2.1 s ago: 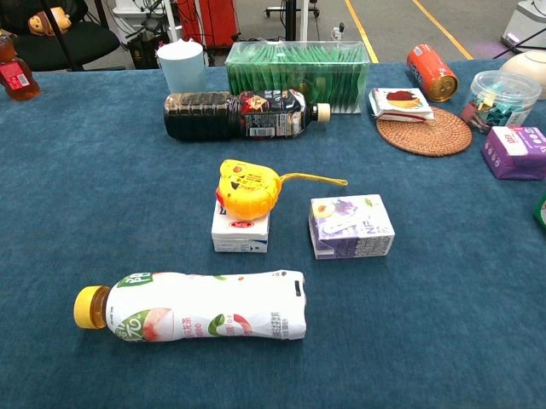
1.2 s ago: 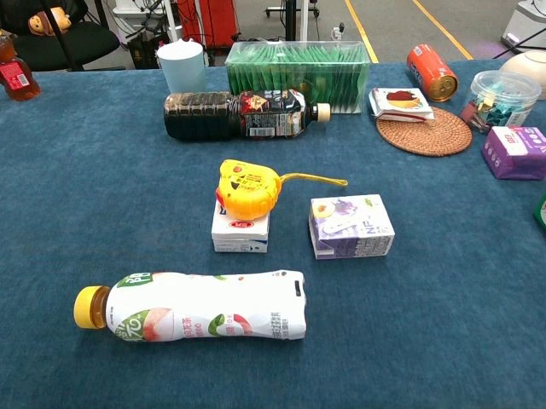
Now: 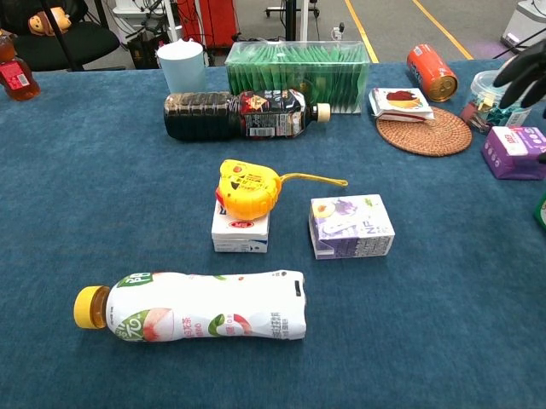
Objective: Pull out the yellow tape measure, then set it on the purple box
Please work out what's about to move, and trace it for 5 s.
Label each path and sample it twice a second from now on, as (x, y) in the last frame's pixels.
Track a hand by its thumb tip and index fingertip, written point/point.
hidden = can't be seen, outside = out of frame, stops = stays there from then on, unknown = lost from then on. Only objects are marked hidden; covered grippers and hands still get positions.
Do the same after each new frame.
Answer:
right robot hand: (538, 158)/(495, 84) (406, 193)/(353, 90) (322, 211)/(276, 104) (278, 214)/(241, 117) (258, 208)/(231, 120) (257, 203)/(233, 118) (275, 197)/(244, 108) (280, 215)/(241, 132) (271, 211)/(240, 146) (264, 211)/(240, 158) (258, 209)/(240, 159)

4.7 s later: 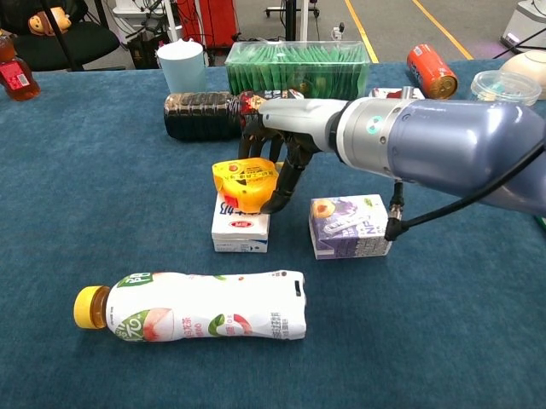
yellow tape measure: (247, 185) (246, 182) (268, 163) (289, 147) (307, 139) (321, 132) (326, 125) (318, 121) (315, 118) (318, 114) (309, 114)
left robot hand: outside outside outside outside (58, 103)/(107, 95) (111, 97)/(154, 95) (182, 92)/(221, 94) (220, 89)/(260, 90) (228, 90)/(270, 89) (223, 93)/(269, 82) (228, 95)/(273, 82)
right robot hand: (262, 210)/(241, 160) (256, 208)/(240, 158) (278, 190)/(263, 136) (299, 176)/(284, 116) (317, 170)/(300, 107) (331, 165)/(315, 98) (336, 160)/(321, 91) (328, 157)/(314, 86) (326, 154)/(311, 84) (328, 149)/(313, 81) (319, 150)/(304, 81)

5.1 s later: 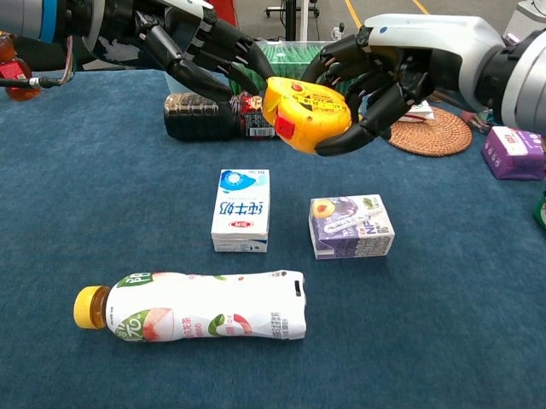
yellow tape measure: (306, 114) (303, 115) (300, 113) (303, 112) (307, 112) (308, 109) (306, 107) (309, 107) (318, 108) (330, 118) (351, 122)
left robot hand: (230, 95)/(274, 82) (236, 98)/(278, 84) (236, 103)/(277, 84) (239, 103)/(276, 84) (237, 100)/(270, 86) (234, 93)/(268, 83) (238, 84)/(267, 79) (241, 81)/(270, 79) (206, 71)/(235, 69) (141, 60)/(178, 61) (49, 48)/(90, 48)
right robot hand: (317, 150)/(302, 81) (312, 150)/(299, 83) (308, 147)/(297, 82) (311, 146)/(299, 81) (315, 144)/(304, 81) (315, 141)/(304, 79) (314, 140)/(304, 78) (316, 141)/(305, 78) (326, 141)/(317, 80) (340, 149)/(328, 87) (360, 153)/(350, 93)

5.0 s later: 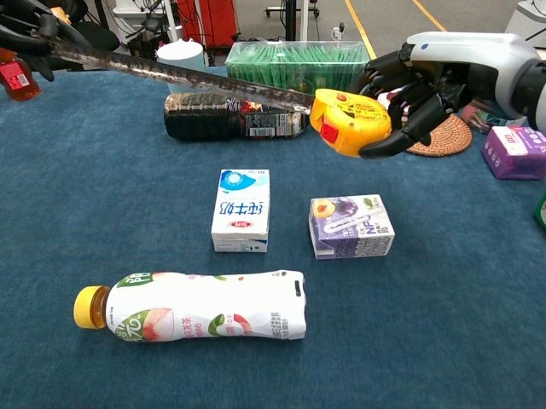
yellow tape measure: (351, 122) (364, 124) (368, 125) (342, 121) (313, 105) (310, 101) (328, 121) (340, 159) (328, 180) (275, 183) (294, 183)
left robot hand: (49, 48)/(90, 48) (19, 35)/(52, 31) (17, 31)/(48, 26) (84, 49)/(115, 44) (155, 59)/(185, 56) (185, 65)/(217, 38) (149, 37)/(169, 11) (87, 18)/(81, 6) (57, 23)/(66, 34) (29, 25)/(45, 40) (21, 25)/(39, 41)
right robot hand: (360, 153)/(350, 93) (374, 155)/(363, 97) (378, 156)/(365, 97) (351, 153)/(340, 92) (320, 137)/(311, 76) (316, 132)/(307, 73) (335, 150)/(324, 92) (351, 186)/(332, 129) (341, 207)/(318, 150) (289, 212)/(266, 154) (308, 210)/(284, 154)

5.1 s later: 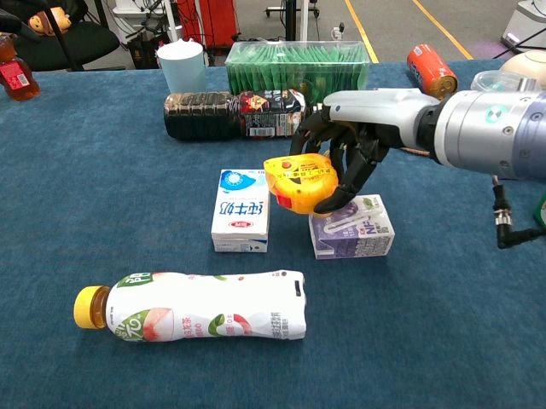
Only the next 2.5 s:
yellow tape measure: (302, 182) (336, 195) (331, 195) stops
left robot hand: (20, 26)/(39, 41) (29, 24)/(47, 38) (18, 13)/(38, 31) outside outside outside
right robot hand: (316, 210)/(292, 154) (353, 222)/(324, 167) (362, 209)/(314, 120) (395, 117)/(386, 80) (522, 101)/(539, 85) outside

